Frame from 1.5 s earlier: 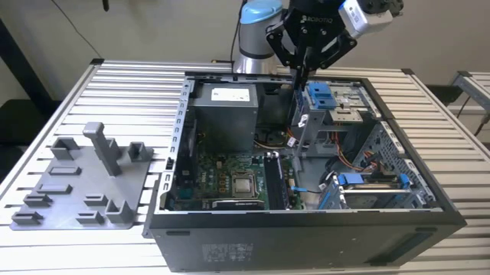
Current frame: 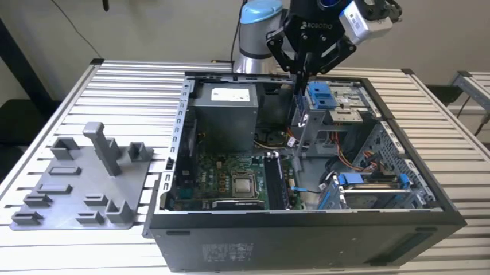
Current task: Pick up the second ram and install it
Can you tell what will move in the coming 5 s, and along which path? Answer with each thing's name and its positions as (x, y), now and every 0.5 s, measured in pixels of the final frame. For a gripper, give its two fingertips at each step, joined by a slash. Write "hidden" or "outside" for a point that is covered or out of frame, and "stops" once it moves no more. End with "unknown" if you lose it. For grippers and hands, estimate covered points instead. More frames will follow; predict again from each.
RAM stick: (299, 98) (299, 98) (298, 101) (298, 104) (297, 108) (297, 108) (297, 112) (295, 116) (294, 122) (294, 126) (292, 131)
gripper: (299, 90)/(296, 89) (299, 90)/(296, 90) (299, 92)/(296, 91) (298, 95)/(296, 95) (298, 99)/(295, 99) (297, 100)/(295, 100) (297, 102)/(295, 102) (297, 107)/(294, 107) (296, 112)/(294, 111) (295, 116)/(293, 116) (295, 120)/(292, 120)

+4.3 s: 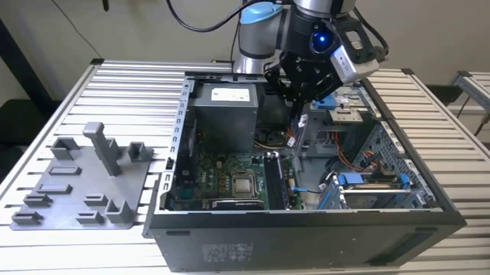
RAM stick: (294, 125) (293, 129) (293, 133) (293, 136) (291, 141) (290, 145) (287, 150) (283, 154) (281, 156) stops
gripper: (296, 114)/(293, 114) (295, 118)/(293, 118) (295, 122)/(292, 122) (294, 125)/(292, 125) (295, 131)/(293, 131) (294, 137)/(292, 137) (287, 141)/(285, 141) (285, 144)/(283, 144) stops

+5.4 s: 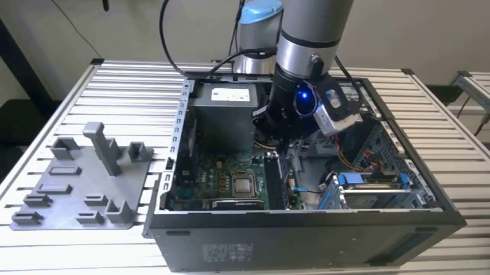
RAM stick: (281, 159) (280, 161) (279, 163) (279, 163) (278, 166) (277, 168) (275, 171) (274, 174) (274, 176) (274, 178) (273, 180)
gripper: (283, 149)/(281, 149) (283, 152)/(281, 152) (282, 153)/(280, 153) (282, 154)/(280, 154) (282, 156)/(279, 156) (280, 159)/(278, 159) (279, 161)/(277, 161) (278, 165)/(276, 165) (278, 170)/(276, 170) stops

